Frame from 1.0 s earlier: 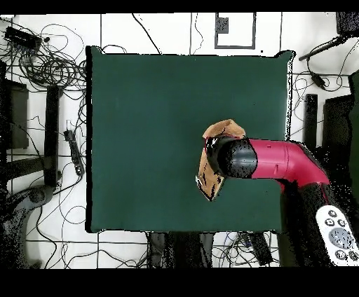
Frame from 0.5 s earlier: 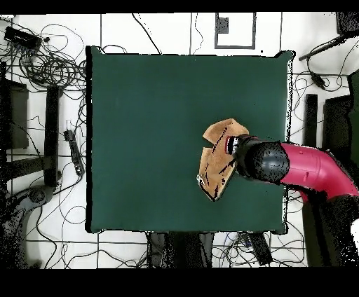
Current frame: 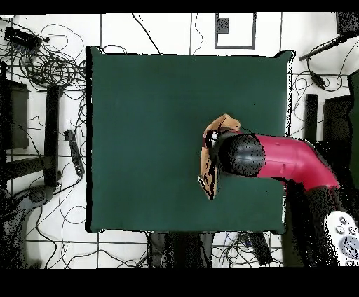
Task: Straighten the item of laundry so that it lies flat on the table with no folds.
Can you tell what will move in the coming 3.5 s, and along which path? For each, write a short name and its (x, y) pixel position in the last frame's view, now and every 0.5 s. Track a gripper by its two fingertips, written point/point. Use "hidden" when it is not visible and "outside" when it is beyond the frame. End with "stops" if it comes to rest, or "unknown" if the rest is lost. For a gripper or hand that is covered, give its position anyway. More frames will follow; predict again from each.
tan cloth: (217, 151) (195, 141) (188, 136) (185, 132) (184, 131) (186, 131) (188, 130) (189, 130)
gripper: (222, 134)/(222, 134) (190, 129)/(190, 129) (176, 123)/(176, 123) (175, 118)/(175, 118) (178, 115)/(178, 115) (189, 115)/(189, 115) (198, 116)/(198, 116) (203, 116)/(203, 116)

